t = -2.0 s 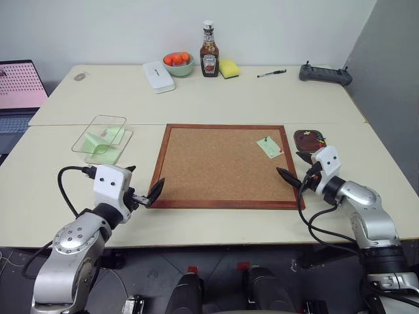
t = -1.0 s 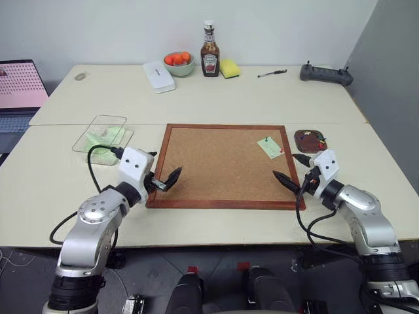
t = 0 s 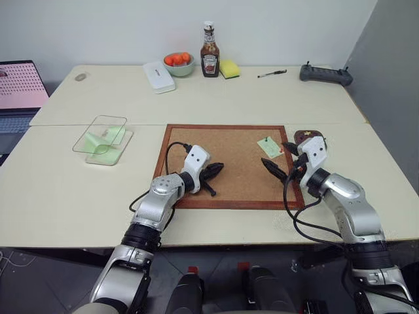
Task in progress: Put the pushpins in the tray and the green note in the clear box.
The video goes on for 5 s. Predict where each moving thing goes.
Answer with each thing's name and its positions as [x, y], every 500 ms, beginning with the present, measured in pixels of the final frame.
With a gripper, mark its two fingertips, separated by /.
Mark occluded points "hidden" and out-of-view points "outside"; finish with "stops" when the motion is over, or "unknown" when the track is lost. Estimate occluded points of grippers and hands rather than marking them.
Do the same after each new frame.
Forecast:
right gripper: [261, 158]/[282, 143] [255, 141]/[273, 133] [263, 139]/[269, 136] [264, 138]/[268, 136] [264, 133]/[267, 131] [265, 125]/[268, 124] [306, 124]/[309, 123] [307, 139]/[310, 138] [298, 129]/[312, 127] [278, 150]/[290, 144] [280, 151]/[283, 150]

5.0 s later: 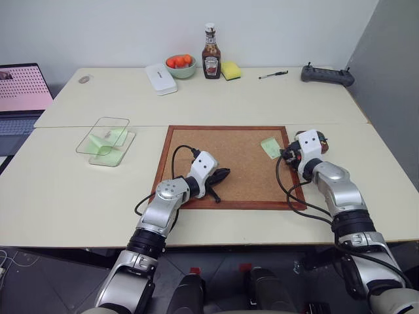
right gripper: [280, 151]/[283, 150] [281, 152]/[284, 151] [283, 150]/[286, 149] [288, 143]/[291, 142] [293, 137]/[295, 135] [303, 138]/[306, 137] [304, 136]/[312, 133] [293, 140]/[306, 133] [270, 158]/[284, 148] [272, 159]/[278, 155] [267, 151]/[272, 147]

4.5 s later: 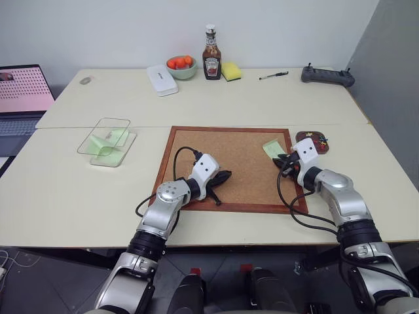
green note: [275, 150] [270, 142] [265, 134] [260, 128] [255, 125] [253, 127] [251, 129] [247, 132] [247, 134] [243, 134] [237, 134]
left gripper: [230, 171]/[232, 173] [225, 163]/[228, 165] [219, 154]/[224, 156] [226, 136]/[228, 137] [245, 125]/[248, 127] [252, 122]/[256, 123] [253, 122]/[255, 123] [249, 126]/[251, 126] [247, 127]/[249, 128] [242, 127]/[244, 129] [236, 127]/[238, 128]
right gripper: [272, 159]/[278, 155] [267, 151]/[272, 147] [263, 143]/[266, 140] [259, 137]/[261, 135] [254, 136]/[256, 133] [253, 138]/[255, 135] [252, 138]/[254, 135] [254, 133]/[255, 130] [263, 126]/[265, 123] [281, 126]/[283, 125] [297, 134]/[300, 133]

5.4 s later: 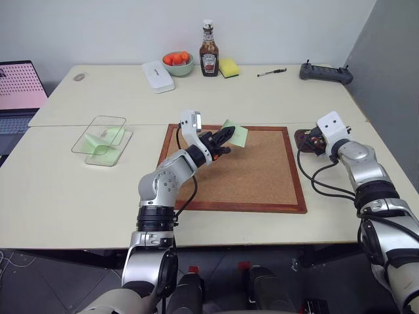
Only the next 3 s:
green note: [234, 133] [164, 131] [106, 130] [94, 136] [100, 139] hidden [99, 140]
left gripper: [233, 127]/[235, 128] [164, 123]/[167, 124] [106, 122]/[109, 123] [80, 125]/[96, 126] [72, 122]/[102, 124] [104, 107]/[134, 119] [144, 111]/[168, 128]
right gripper: [304, 136]/[312, 133] [250, 141]/[260, 123] [214, 145]/[227, 119] [209, 147]/[223, 122] [208, 149]/[221, 124] [221, 150]/[236, 126] [237, 151]/[255, 130]

